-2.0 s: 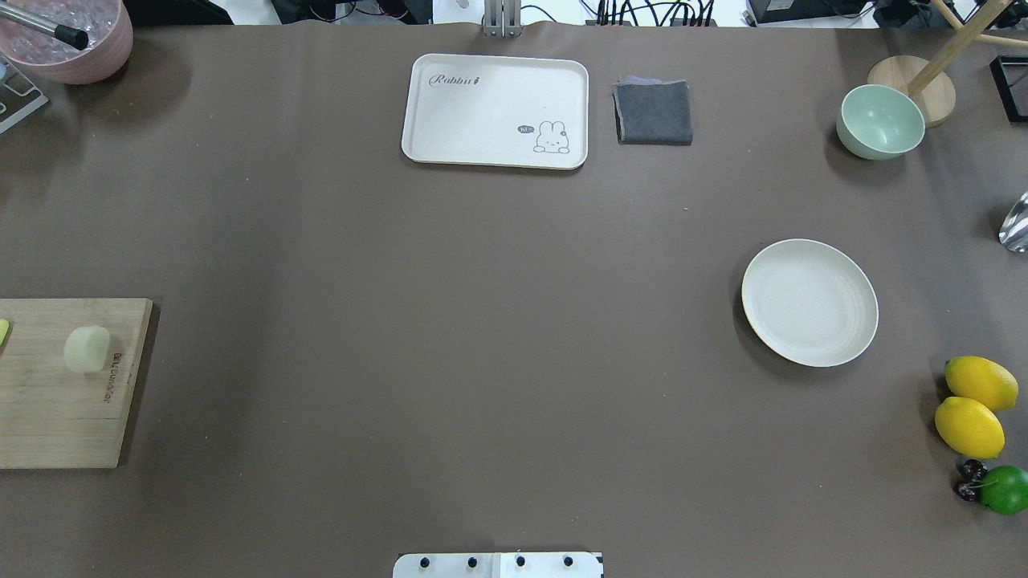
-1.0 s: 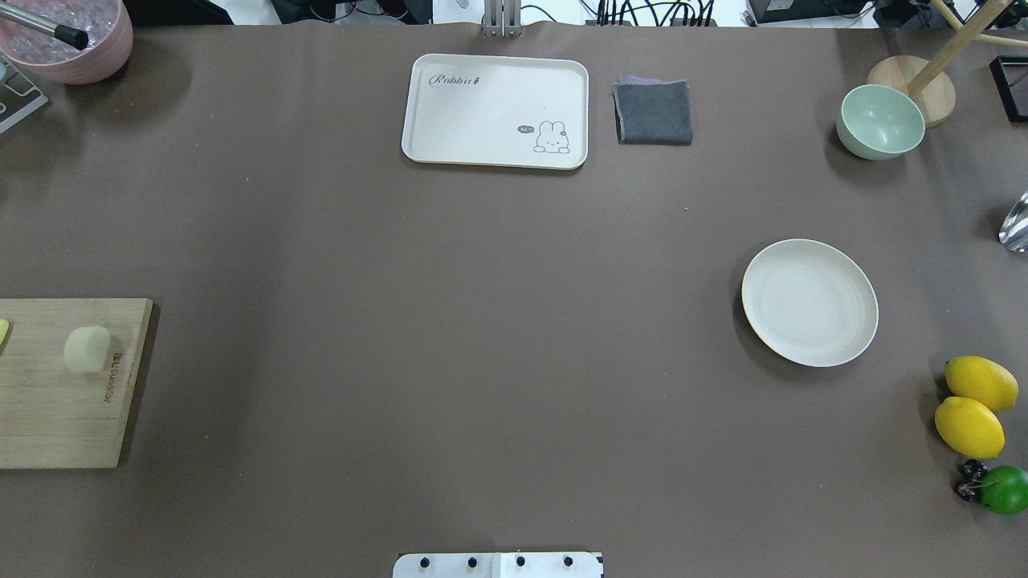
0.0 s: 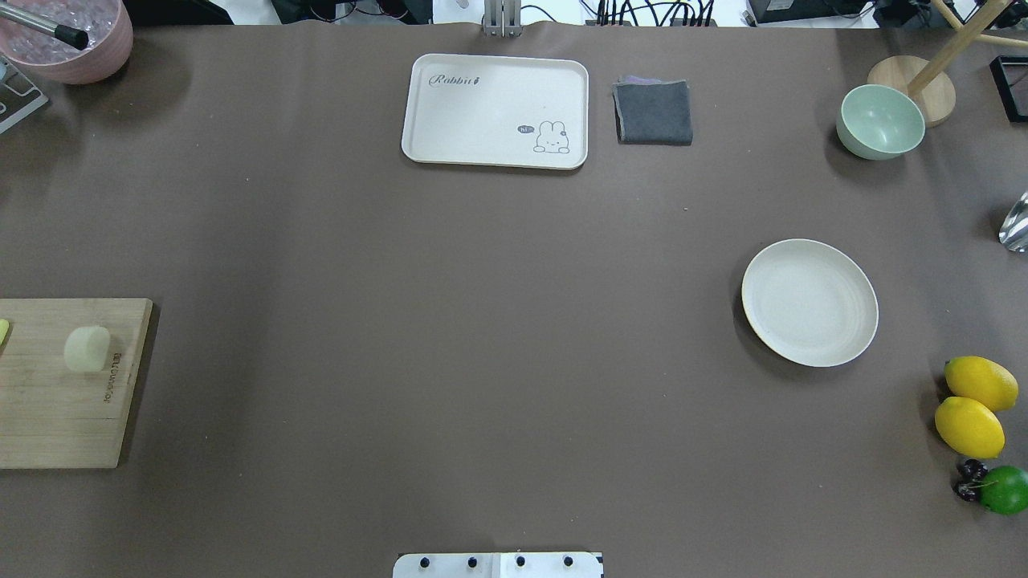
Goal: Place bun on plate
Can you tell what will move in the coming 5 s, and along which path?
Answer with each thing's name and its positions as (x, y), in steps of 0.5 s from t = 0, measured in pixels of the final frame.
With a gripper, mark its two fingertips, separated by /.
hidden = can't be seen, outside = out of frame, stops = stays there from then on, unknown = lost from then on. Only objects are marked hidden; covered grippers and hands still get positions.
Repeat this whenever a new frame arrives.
robot's right gripper: outside outside outside outside outside outside outside (978, 218)/outside (877, 244)/(928, 241) (842, 279)/(889, 272) (838, 292)/(868, 287)

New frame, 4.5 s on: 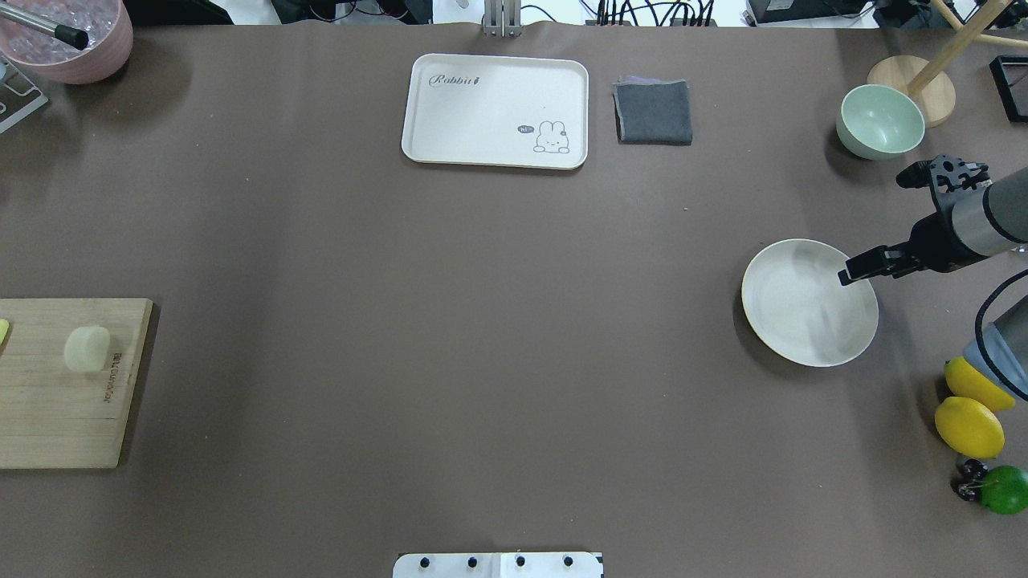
round white plate: (810, 302) (803, 300) (794, 296) (749, 259) (641, 241) (553, 263) (516, 289) (492, 307) (484, 314) stops
robot's left gripper: outside outside outside outside outside outside outside/(32, 256) outside/(50, 267) (7, 280)/(68, 284) (19, 319)/(80, 324) (38, 340)/(96, 348)
robot's right gripper: (842, 278)/(890, 271) (838, 292)/(869, 287) (849, 281)/(851, 280) (815, 242)/(817, 242) (697, 233)/(699, 233) (609, 263)/(612, 263) (568, 299)/(570, 299) (551, 310)/(554, 311) (542, 302)/(557, 303) (533, 281)/(585, 285) (552, 251)/(608, 259)

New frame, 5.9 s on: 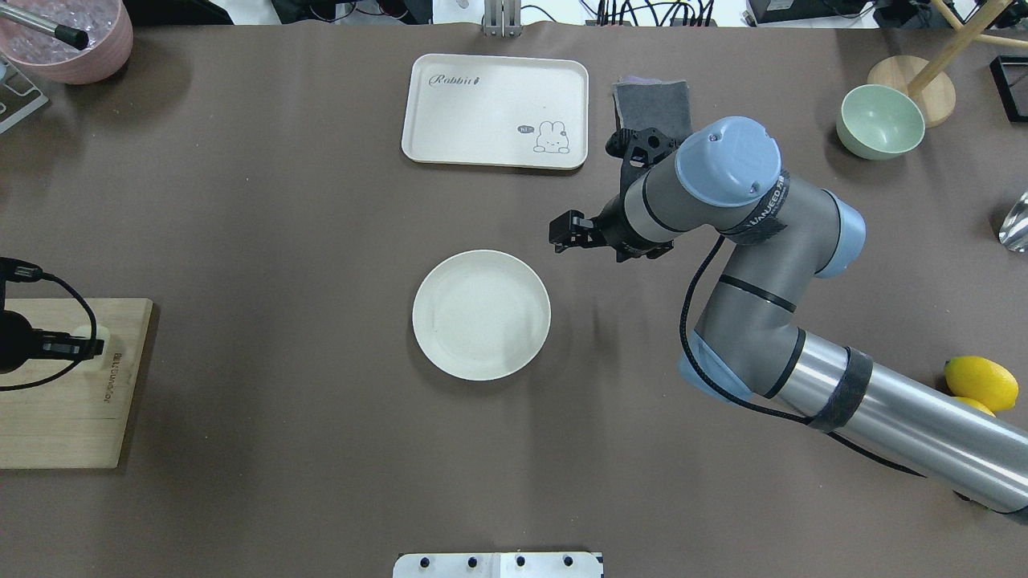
pale steamed bun: (90, 348) (98, 331) (121, 308) (282, 238) (413, 286) (459, 310) (468, 316) (477, 322) (485, 328) stops
robot's left gripper: (78, 343)/(101, 347) (92, 331)/(107, 333) (139, 261)/(155, 263) (279, 233)/(295, 232) (406, 281)/(423, 279) (447, 303)/(463, 301) (472, 323)/(489, 322) (468, 316)/(505, 313) (388, 251)/(451, 248) (256, 183)/(321, 187) (70, 157)/(139, 169)
robot's right gripper: (560, 246)/(616, 254) (573, 227)/(630, 238) (647, 204)/(707, 219) (751, 201)/(813, 207) (866, 201)/(928, 199) (899, 207)/(961, 205) (904, 208)/(967, 206) (907, 204)/(970, 202) (935, 170)/(1001, 169) (957, 169)/(1024, 171) (995, 151)/outside

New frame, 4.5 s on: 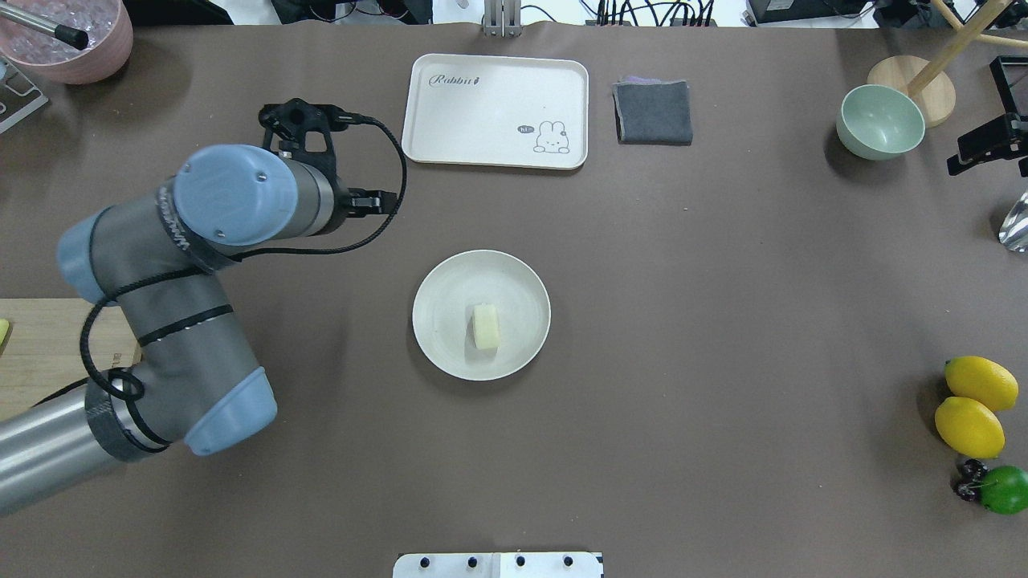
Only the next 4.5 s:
robot's left gripper: (259, 184)/(324, 188) (75, 157)/(144, 169) outside outside outside outside outside outside stops
robot's right gripper: (957, 169)/(1024, 171) (993, 152)/outside outside outside outside outside outside stops

